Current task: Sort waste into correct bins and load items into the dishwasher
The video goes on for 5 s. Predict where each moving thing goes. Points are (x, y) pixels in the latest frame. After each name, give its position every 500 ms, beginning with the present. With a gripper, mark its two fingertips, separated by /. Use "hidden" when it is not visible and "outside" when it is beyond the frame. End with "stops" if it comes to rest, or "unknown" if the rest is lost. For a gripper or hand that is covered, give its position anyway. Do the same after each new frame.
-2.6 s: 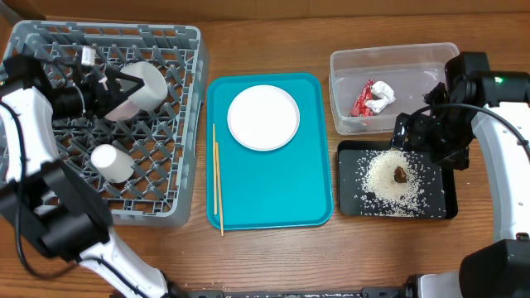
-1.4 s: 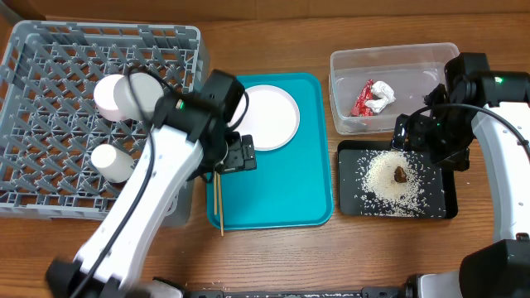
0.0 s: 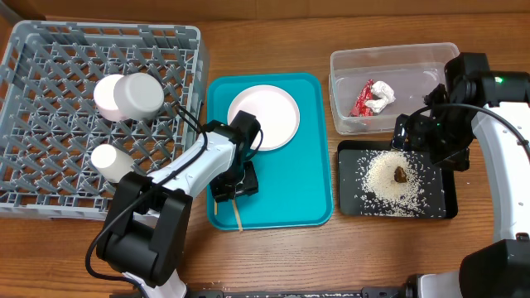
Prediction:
wooden chopstick: (230, 185) (232, 186) (206, 153) (181, 133) (172, 135) stops
wooden chopstick: (214, 169) (214, 169) (214, 169) (214, 169) (214, 169) (214, 169) (214, 169) (220, 156) (203, 137) (165, 114) (165, 121)
robot's left gripper: (229, 200)/(246, 195) (238, 202)/(239, 202) (214, 167)/(214, 167) (172, 135)/(172, 135) (166, 134)/(193, 136) (211, 166)/(240, 165) (212, 179)/(239, 177) (227, 178)/(227, 178) (209, 128)/(209, 128) (166, 123)/(169, 123) (183, 112)/(208, 113)

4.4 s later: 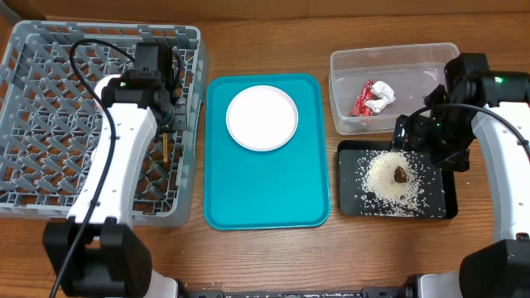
white plate: (262, 118) (262, 118) (262, 118) (254, 126) (246, 132) (242, 99) (215, 90) (188, 81) (183, 88) stops
robot's left gripper: (166, 122)/(167, 122) (171, 122)/(195, 122) (250, 108)/(276, 121) (269, 144)/(288, 156) (274, 155)/(275, 155) (279, 110)/(279, 110) (219, 70)/(219, 70) (200, 75)/(200, 75) (170, 86)/(196, 78) (119, 120)/(164, 106) (132, 171)/(176, 158)
robot's right gripper: (390, 151)/(433, 164) (390, 151)/(433, 164) (390, 151)/(433, 164) (390, 151)/(433, 164) (390, 151)/(433, 164) (390, 151)/(433, 164) (390, 151)/(433, 164) (390, 151)/(433, 164) (390, 150)/(433, 163) (371, 115)/(409, 125) (382, 120)/(424, 128)

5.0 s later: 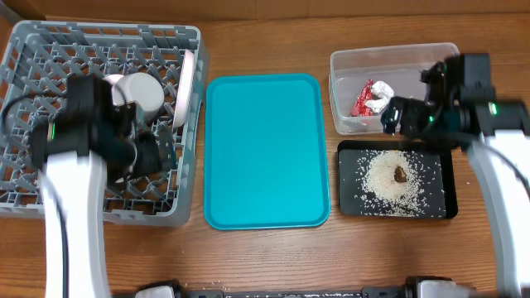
robot's left gripper: (132, 171)/(176, 158) (122, 197)/(173, 191) (125, 205)/(175, 199) (125, 205)/(175, 199) (125, 205)/(175, 199) (125, 205)/(175, 199) (125, 205)/(175, 199) (126, 209)/(176, 202) (132, 206)/(181, 203) (158, 167)/(204, 174) (166, 172)/(209, 179)
robot's right gripper: (382, 120)/(424, 128) (404, 161)/(453, 166) (405, 163)/(453, 168) (407, 164)/(458, 163) (392, 163)/(441, 155) (379, 171)/(423, 165) stops

